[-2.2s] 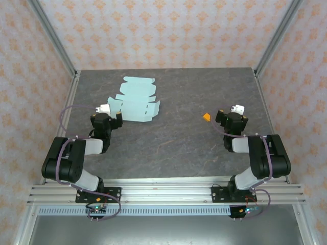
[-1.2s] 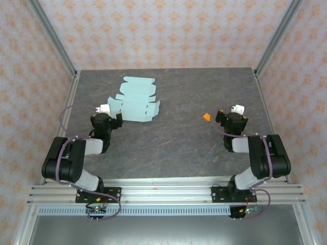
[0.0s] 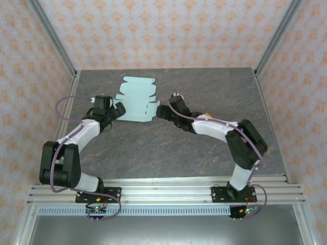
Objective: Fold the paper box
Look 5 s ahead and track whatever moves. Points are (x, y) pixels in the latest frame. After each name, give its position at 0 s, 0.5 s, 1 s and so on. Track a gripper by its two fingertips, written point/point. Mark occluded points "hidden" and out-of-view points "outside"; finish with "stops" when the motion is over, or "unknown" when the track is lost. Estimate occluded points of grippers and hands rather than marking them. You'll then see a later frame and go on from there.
light blue paper box: (135, 101) (135, 101) (135, 100) (141, 100) (150, 108) (149, 111) (147, 116) (148, 119) (148, 116) (153, 117) (155, 116)
robot's left gripper: (105, 116)/(120, 108) (106, 116)/(122, 108) (106, 116)/(122, 108) (109, 110)/(126, 105) (131, 84)/(147, 91) (149, 87)/(156, 106) (157, 90)/(159, 101) (159, 99)/(159, 100) (150, 95)/(150, 95) (153, 95)/(153, 96) (154, 94)/(154, 94)
robot's right gripper: (160, 110)/(172, 112) (150, 120)/(156, 122) (148, 118)/(150, 118) (160, 112)/(160, 112) (173, 105)/(173, 105) (175, 105)/(175, 105) (176, 107)/(176, 107) (175, 106)/(179, 100) (179, 108)/(185, 99) (177, 105)/(180, 101) (177, 104)/(179, 101)

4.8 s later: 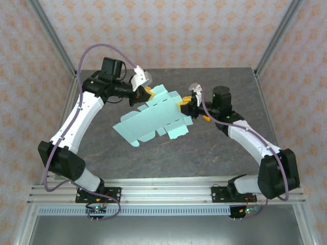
light blue paper box: (155, 116) (155, 116) (160, 118) (166, 121) (170, 125) (171, 127) stops
robot's left gripper: (154, 95)/(154, 95) (153, 93)/(153, 93) (150, 88)/(153, 93) (131, 97)/(140, 99) (135, 109)/(144, 110) (147, 112)/(156, 117) (157, 108)/(160, 111) (159, 111)/(159, 111) (158, 111)/(159, 111) (159, 110)/(159, 110) (146, 112)/(151, 113)
robot's right gripper: (178, 105)/(180, 102) (177, 103)/(178, 102) (181, 104)/(181, 104) (186, 108)/(186, 108) (186, 107)/(186, 107) (184, 108)/(184, 108) (184, 109)/(184, 109) (184, 109)/(184, 109) (182, 109)/(182, 109) (182, 108)/(182, 108) (185, 108)/(185, 108)

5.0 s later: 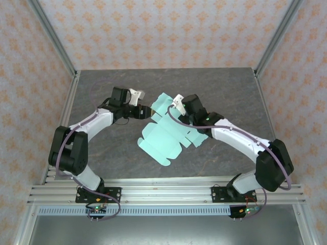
light blue paper box: (172, 130) (169, 128) (166, 129) (168, 130) (167, 130) (165, 131) (167, 130) (169, 128) (169, 127) (169, 126) (173, 128)
robot's left gripper: (147, 111)/(152, 112) (142, 114)/(149, 114) (160, 126)/(162, 126) (165, 128)/(166, 128) (168, 126)/(168, 126) (169, 124)/(169, 124) (167, 125)/(170, 124) (158, 131)/(162, 130) (151, 132)/(156, 131) (148, 127)/(153, 126) (142, 115)/(149, 115)
robot's right gripper: (185, 109)/(185, 109) (181, 109)/(181, 109) (179, 110)/(179, 110) (179, 110)/(179, 110) (176, 111)/(176, 111) (168, 114)/(168, 114) (172, 110)/(172, 110) (175, 106)/(175, 106) (174, 106)/(174, 106) (175, 102)/(175, 102) (177, 106)/(177, 106)

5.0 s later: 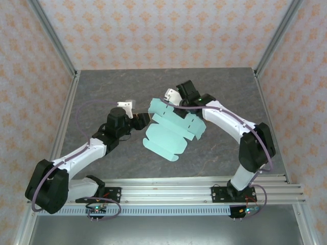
light blue paper box: (173, 128) (171, 134) (171, 135) (169, 133) (168, 132) (168, 131) (168, 131) (169, 130) stops
robot's left gripper: (142, 115)/(149, 115) (156, 105)/(163, 107) (159, 104)/(166, 107) (165, 108)/(169, 111) (160, 111)/(166, 114) (143, 123)/(152, 125) (148, 119)/(156, 121) (156, 120)/(162, 122) (162, 123)/(167, 125) (150, 119)/(158, 121) (134, 131)/(142, 130)

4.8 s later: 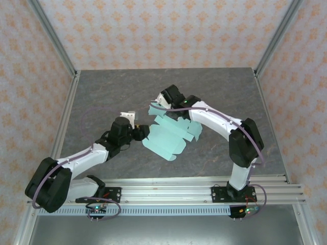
light blue paper box: (171, 129) (173, 130) (174, 130) (175, 130) (176, 130) (177, 130) (178, 130) (180, 130) stops
robot's left gripper: (140, 126)/(148, 127) (125, 127)/(134, 125) (125, 111)/(134, 110) (139, 113)/(147, 114) (149, 117)/(156, 118) (152, 118)/(158, 120) (153, 120)/(158, 123) (155, 121)/(160, 125) (158, 124)/(163, 127) (154, 124)/(159, 128) (138, 112)/(145, 113)

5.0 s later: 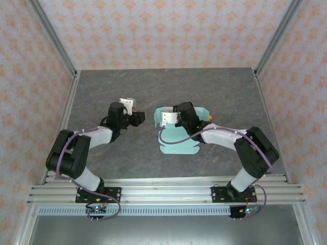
robot's left gripper: (138, 113)/(145, 114) (154, 116)/(159, 119) (158, 119)/(162, 123) (161, 119)/(164, 123) (161, 118)/(164, 122) (161, 122)/(165, 126) (161, 122)/(165, 126) (160, 122)/(164, 125) stops

